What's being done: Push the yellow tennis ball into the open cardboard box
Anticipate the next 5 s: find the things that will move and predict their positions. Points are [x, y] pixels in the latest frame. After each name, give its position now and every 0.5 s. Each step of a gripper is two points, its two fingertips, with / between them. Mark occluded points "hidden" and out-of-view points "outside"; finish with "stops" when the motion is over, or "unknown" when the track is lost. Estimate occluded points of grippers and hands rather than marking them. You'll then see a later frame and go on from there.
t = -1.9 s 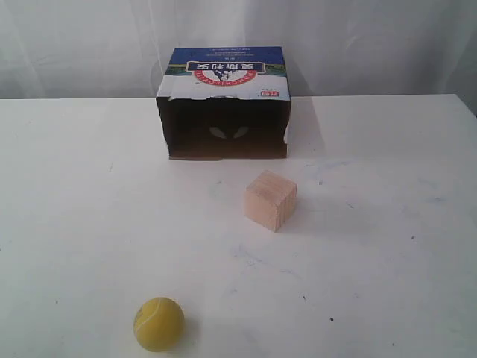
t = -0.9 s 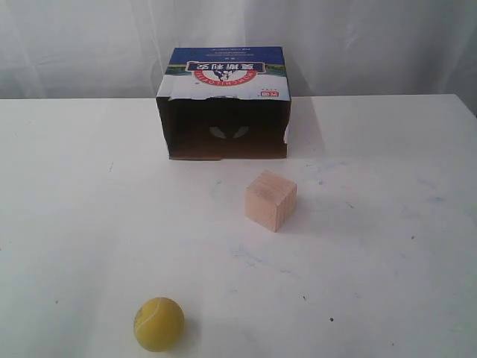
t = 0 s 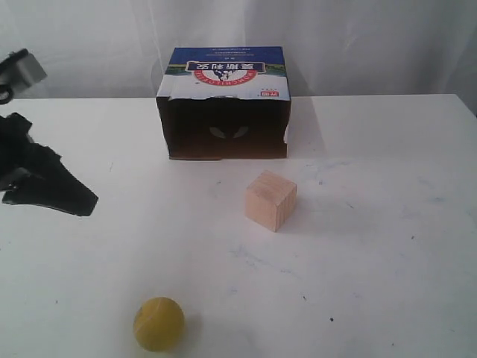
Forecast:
yellow tennis ball: [159, 324] [159, 324] [159, 324] [159, 324] [159, 324] [161, 322] [161, 301] [157, 289] [151, 274] [145, 259] [132, 236]
robot's left gripper: [91, 205]/[93, 204] [172, 291]/[173, 290] [150, 328]/[152, 329] [145, 312]/[147, 312] [164, 305]/[165, 306] [162, 310]/[164, 310] [178, 242]/[180, 243] [162, 261]/[164, 261] [154, 251]/[156, 251] [151, 203]/[153, 204] [146, 231]/[149, 232]

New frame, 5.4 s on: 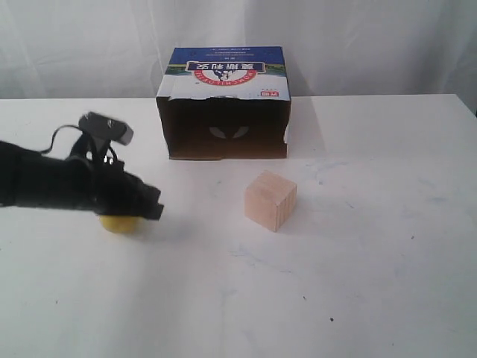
yellow tennis ball: [119, 214] [105, 190] [90, 166] [77, 142] [64, 122] [77, 133] [68, 131] [63, 130] [67, 134] [64, 134] [70, 139]
robot's left gripper: [156, 192]/[158, 192] [103, 147]/[105, 147] [111, 169]/[113, 169] [99, 132]/[100, 132] [82, 103]/[84, 103] [106, 141]/[107, 141] [85, 72]/[86, 72] [70, 107]/[71, 107] [77, 108]/[78, 108] [62, 106]/[64, 106] [78, 115]/[80, 115]

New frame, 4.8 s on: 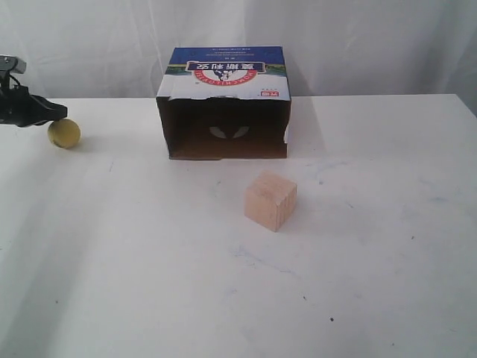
yellow tennis ball: [64, 133] [79, 146] [94, 163] [103, 178] [115, 181] [127, 178] [142, 183] [153, 188] [164, 191] [176, 188] [177, 186]
robot's left gripper: [67, 111]/[68, 111] [77, 99]/[78, 99] [76, 130]/[78, 130] [74, 108]/[75, 108] [120, 144]/[122, 145] [116, 153]/[118, 153] [148, 162]/[149, 162] [163, 164]/[165, 165] [167, 154]/[168, 154] [164, 181]/[166, 181] [169, 224]/[170, 225]

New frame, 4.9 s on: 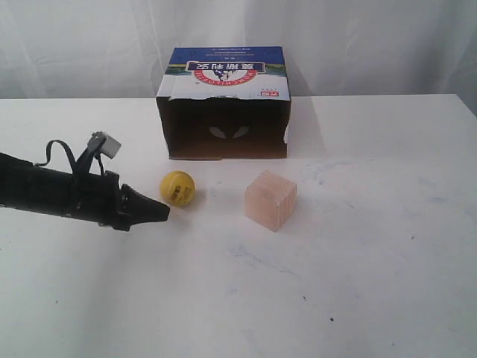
yellow tennis ball: [177, 189] [177, 177] [224, 111] [231, 103] [224, 104] [208, 111] [199, 118] [212, 119] [206, 118] [198, 110] [205, 103]
robot's left gripper: [168, 214]/[169, 215] [173, 201]/[174, 201] [188, 177]/[189, 178] [160, 191]/[162, 191] [87, 111]/[90, 112] outside outside outside outside outside outside

